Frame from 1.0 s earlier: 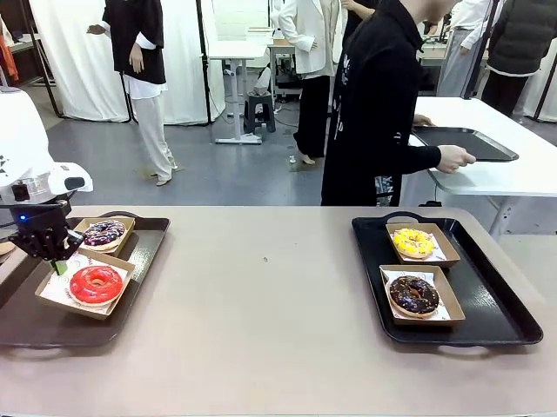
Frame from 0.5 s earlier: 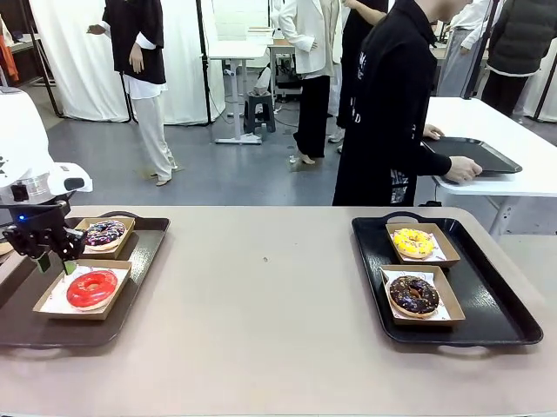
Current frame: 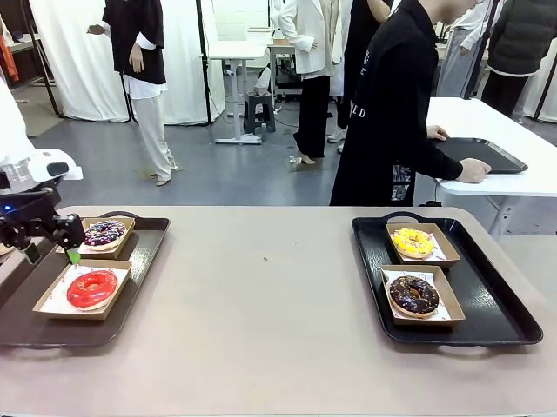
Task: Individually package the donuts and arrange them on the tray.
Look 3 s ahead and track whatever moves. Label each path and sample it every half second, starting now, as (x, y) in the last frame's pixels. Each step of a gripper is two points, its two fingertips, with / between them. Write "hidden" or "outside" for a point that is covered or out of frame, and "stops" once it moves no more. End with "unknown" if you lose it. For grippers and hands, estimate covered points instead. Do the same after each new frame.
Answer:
robot's left gripper: (72, 264)/(37, 262) (51, 223)/(25, 239) outside outside outside stops

